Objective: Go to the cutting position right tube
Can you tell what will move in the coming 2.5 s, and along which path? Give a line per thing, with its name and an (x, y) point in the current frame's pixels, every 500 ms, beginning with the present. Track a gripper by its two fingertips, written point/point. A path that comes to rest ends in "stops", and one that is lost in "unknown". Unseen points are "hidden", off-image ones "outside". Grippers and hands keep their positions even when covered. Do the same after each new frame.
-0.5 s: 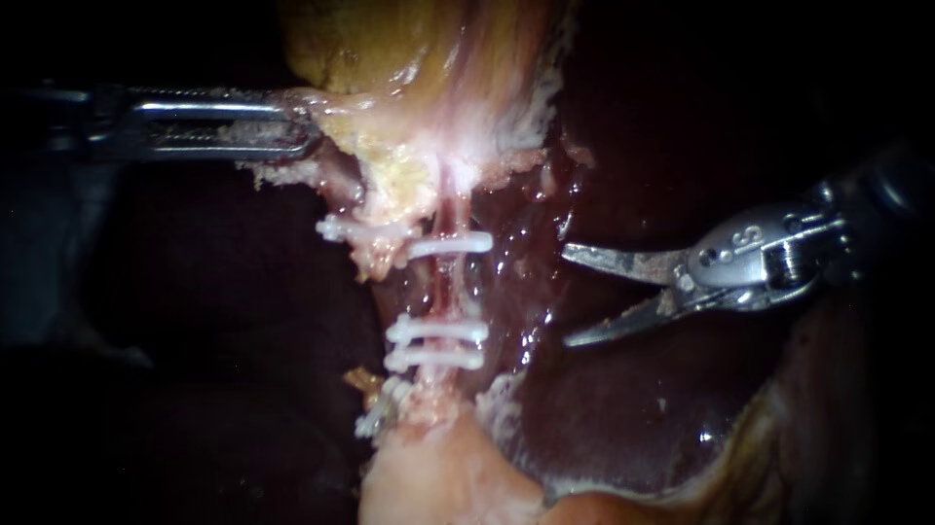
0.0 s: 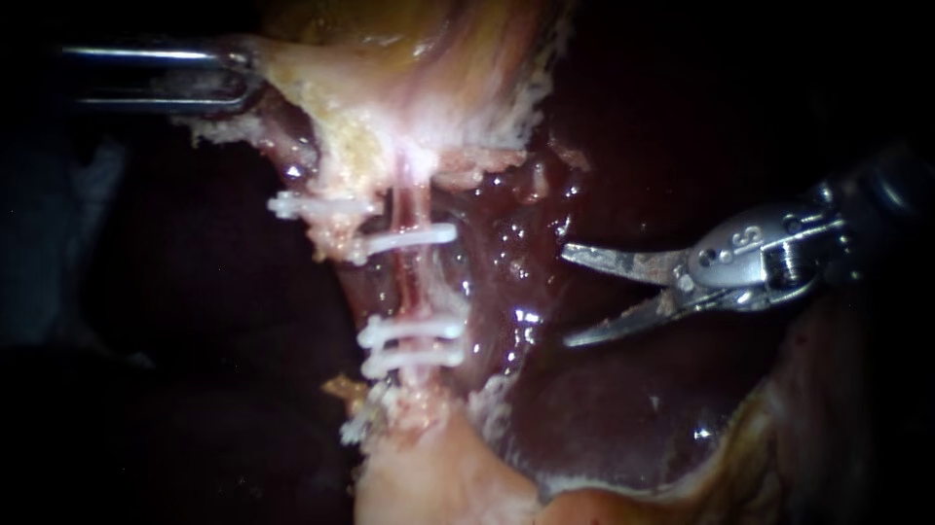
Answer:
pink tube with white clips: (413, 280) (409, 279) (407, 279) (394, 283) (381, 281) (392, 302)
right gripper: (562, 251)/(565, 343) (479, 254)/(475, 337) (404, 268)/(394, 340) (336, 271)/(340, 349) (291, 264)/(297, 335) (288, 298)/(302, 375)

